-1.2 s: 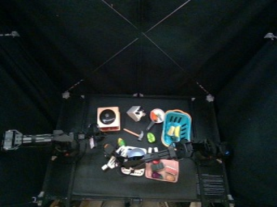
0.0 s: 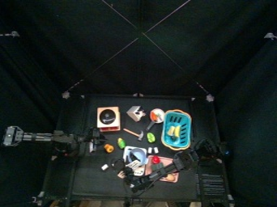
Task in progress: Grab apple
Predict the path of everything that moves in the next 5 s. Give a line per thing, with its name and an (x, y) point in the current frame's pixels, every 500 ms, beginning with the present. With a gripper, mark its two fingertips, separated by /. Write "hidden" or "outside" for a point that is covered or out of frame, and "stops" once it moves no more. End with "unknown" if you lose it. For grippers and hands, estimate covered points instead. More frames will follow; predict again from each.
robot's left gripper: (109, 138)/(109, 145) (109, 139)/(109, 146) (111, 141)/(110, 149) (112, 140)/(111, 148) (114, 133)/(114, 140) (115, 130)/(115, 136) (115, 131)/(116, 137) stops
robot's right gripper: (123, 160)/(131, 153) (136, 158)/(145, 152) (147, 159)/(155, 153) (154, 160)/(160, 153) (155, 155)/(160, 147) (157, 158)/(162, 151) (156, 161)/(161, 153) (152, 164)/(156, 156) stops

